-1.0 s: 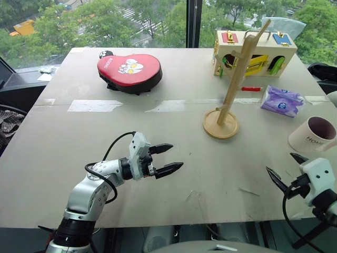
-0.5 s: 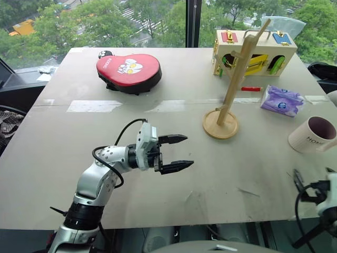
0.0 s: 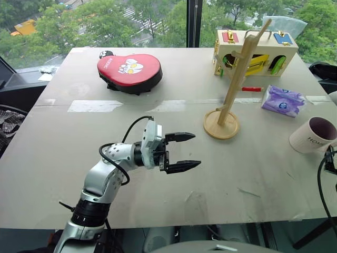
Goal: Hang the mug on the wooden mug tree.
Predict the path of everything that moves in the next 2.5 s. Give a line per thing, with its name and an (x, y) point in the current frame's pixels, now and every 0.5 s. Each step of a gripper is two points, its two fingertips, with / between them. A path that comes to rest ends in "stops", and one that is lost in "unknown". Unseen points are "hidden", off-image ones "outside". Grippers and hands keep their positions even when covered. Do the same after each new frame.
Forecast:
pale pink mug: (313, 135) (311, 133) (308, 131) (294, 124) (271, 117) (247, 111)
left gripper: (196, 136)/(201, 162) (193, 139)/(200, 166) (186, 137)/(194, 164) (175, 132)/(185, 159) (163, 130)/(174, 156) (151, 128)/(163, 153)
right gripper: (330, 145)/(336, 144) (323, 143)/(336, 137) (322, 138)/(329, 134) (309, 128)/(314, 122) (283, 114)/(287, 103) (257, 100)/(259, 84)

